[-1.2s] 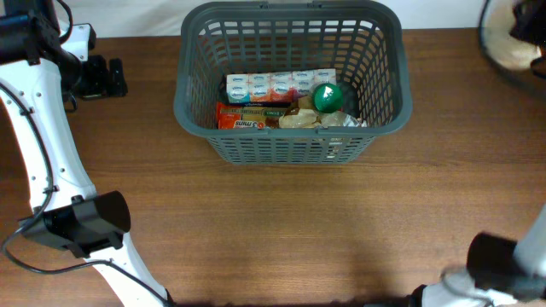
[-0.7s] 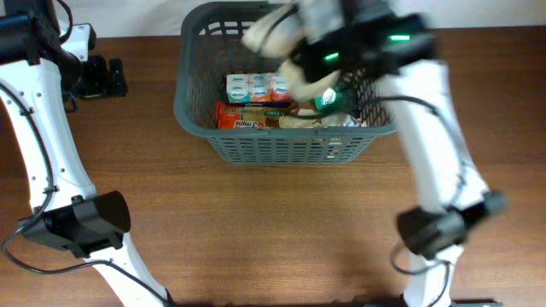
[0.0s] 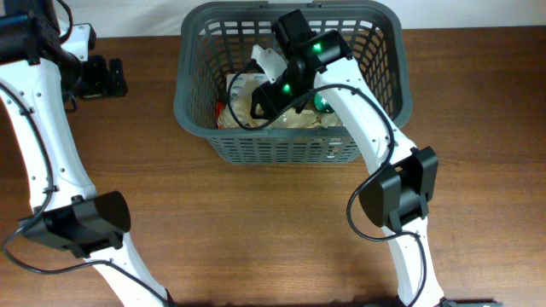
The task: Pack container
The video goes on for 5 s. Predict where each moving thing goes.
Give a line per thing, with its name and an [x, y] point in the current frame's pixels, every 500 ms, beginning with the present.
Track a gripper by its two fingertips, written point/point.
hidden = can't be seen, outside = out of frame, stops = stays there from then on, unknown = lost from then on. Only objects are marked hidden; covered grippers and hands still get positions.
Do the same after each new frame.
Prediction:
beige plastic food bag: [256, 106] [241, 112] stops
robot's right gripper: [254, 115]/[272, 104] [363, 13]/[393, 4] [543, 12]/outside [534, 34]/outside [497, 194]/outside [423, 209]/[484, 193] [446, 187]/[516, 174] [402, 201]/[456, 187] [375, 225]/[417, 212] [371, 225]/[411, 212] [375, 223]/[416, 211]

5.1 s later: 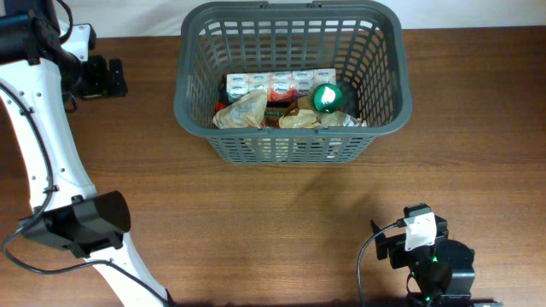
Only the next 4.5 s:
robot's left gripper: [77, 96]/[125, 90] [83, 108]/[133, 103] [94, 79]/[155, 84] [117, 150]/[175, 154] [136, 178]/[187, 182] [144, 187]/[192, 190] stops

